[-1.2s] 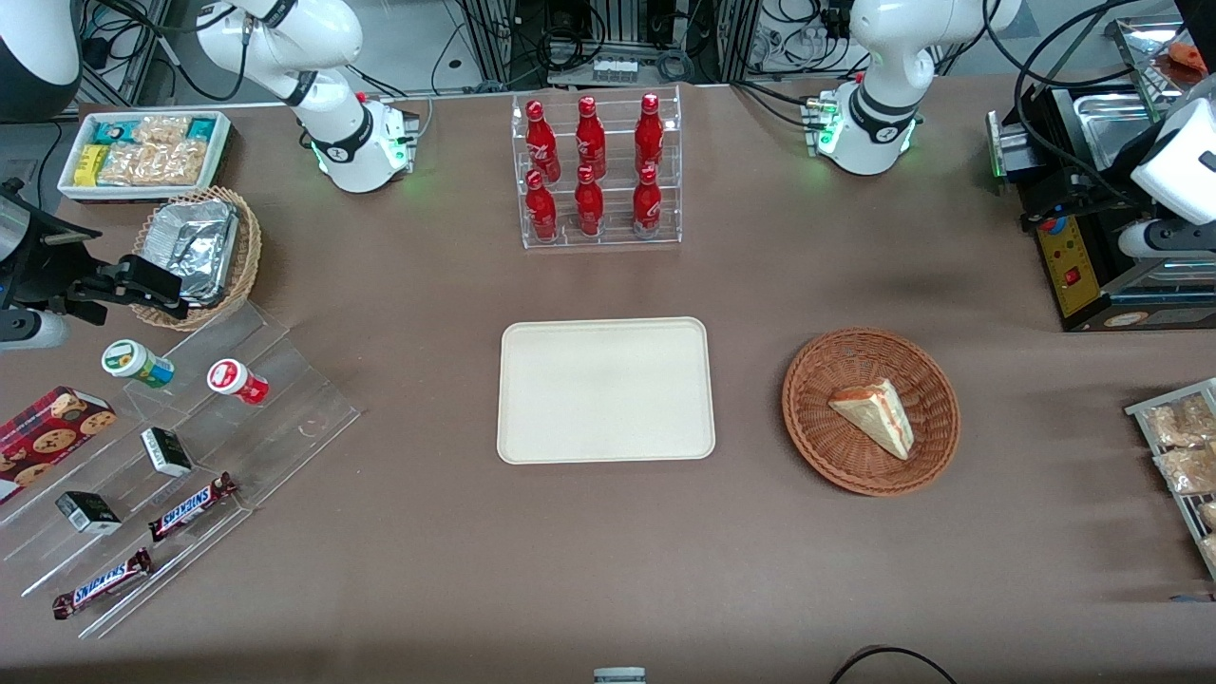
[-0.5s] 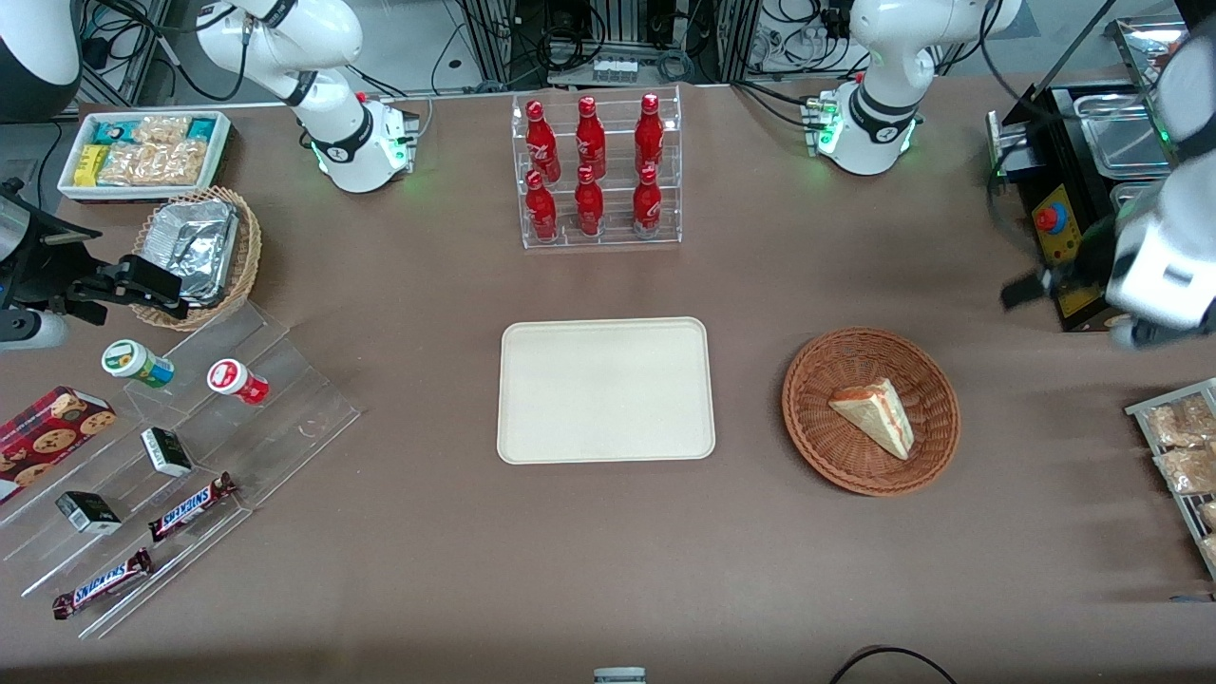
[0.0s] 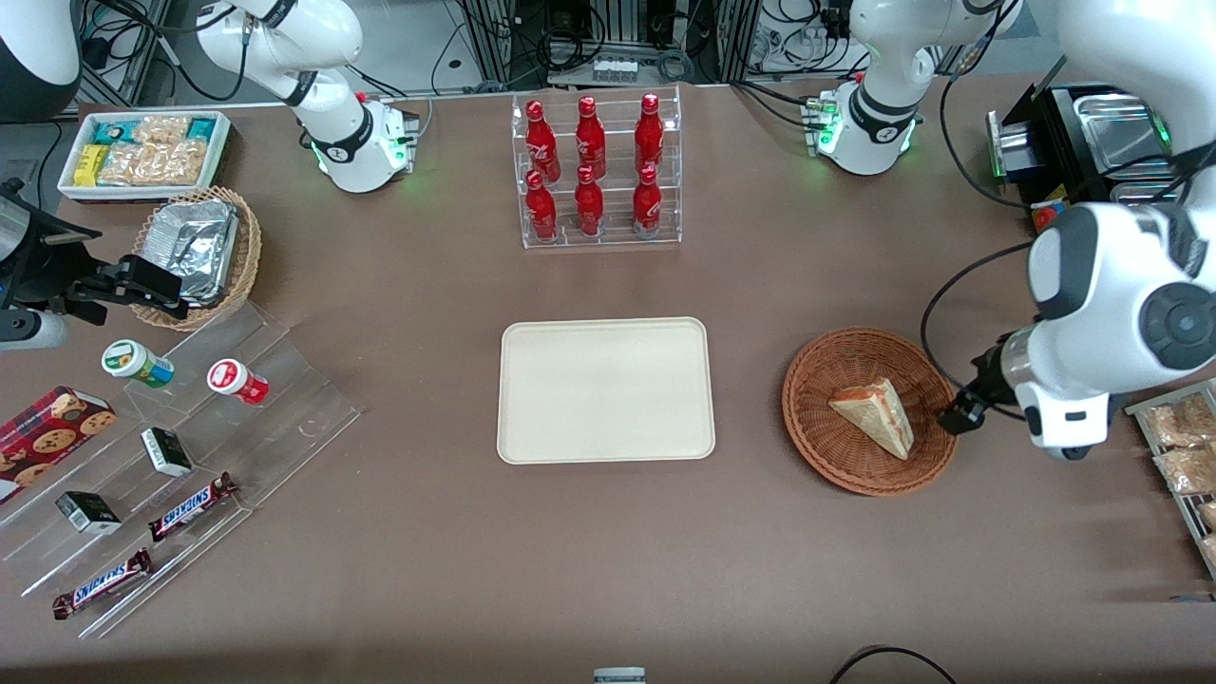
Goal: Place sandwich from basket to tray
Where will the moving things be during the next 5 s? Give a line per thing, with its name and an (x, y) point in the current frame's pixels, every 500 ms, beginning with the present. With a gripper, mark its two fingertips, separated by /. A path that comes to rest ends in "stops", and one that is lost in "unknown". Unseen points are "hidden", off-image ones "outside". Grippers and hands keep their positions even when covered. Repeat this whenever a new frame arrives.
triangular sandwich: (876, 414) (876, 414) (876, 415) (876, 416) (876, 416) (882, 413) (833, 403) (731, 400) (652, 401) (635, 401) (635, 401)
gripper: (942, 413)/(977, 366) (916, 434)/(942, 386) (886, 419)/(915, 375) (870, 420)/(899, 377) (859, 415)/(883, 382) (873, 406)/(881, 394) (855, 356)/(863, 350) (714, 351)/(723, 349) (644, 375)/(652, 374) (631, 375)/(646, 374) (625, 375)/(676, 366)

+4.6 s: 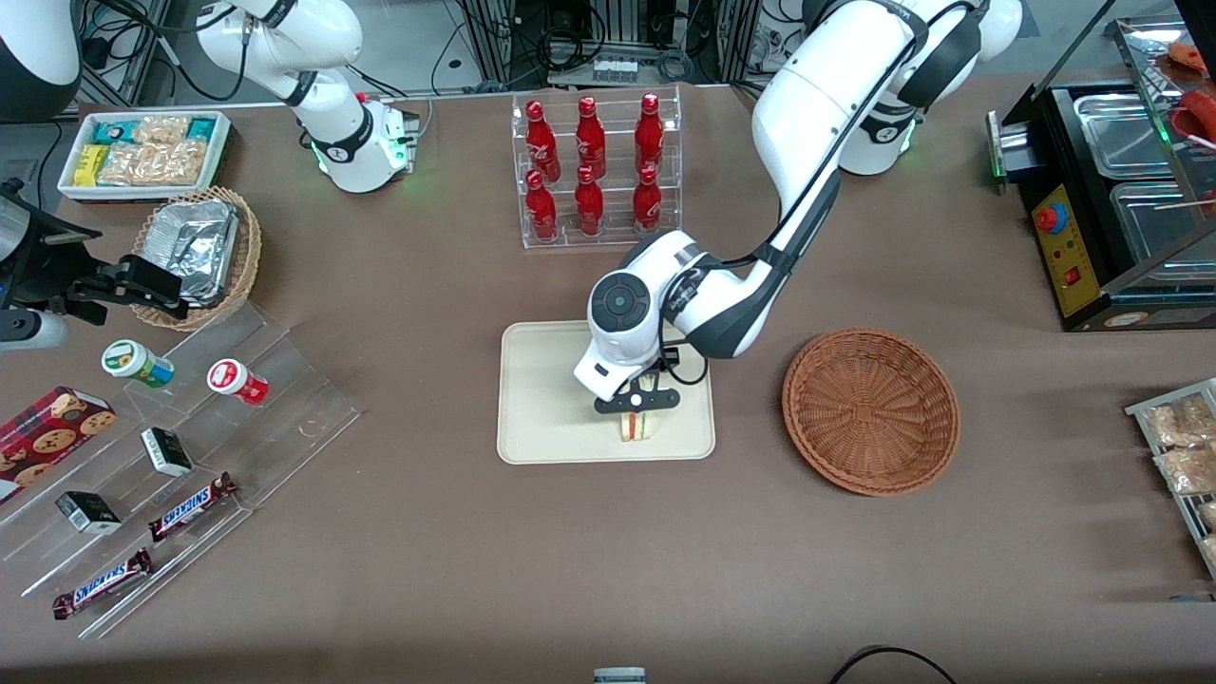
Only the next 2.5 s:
gripper: (628, 376)/(649, 374) (634, 371)/(689, 360) (784, 340)/(848, 310) (971, 297)/(1048, 270) (1042, 225)/(1119, 212) unknown

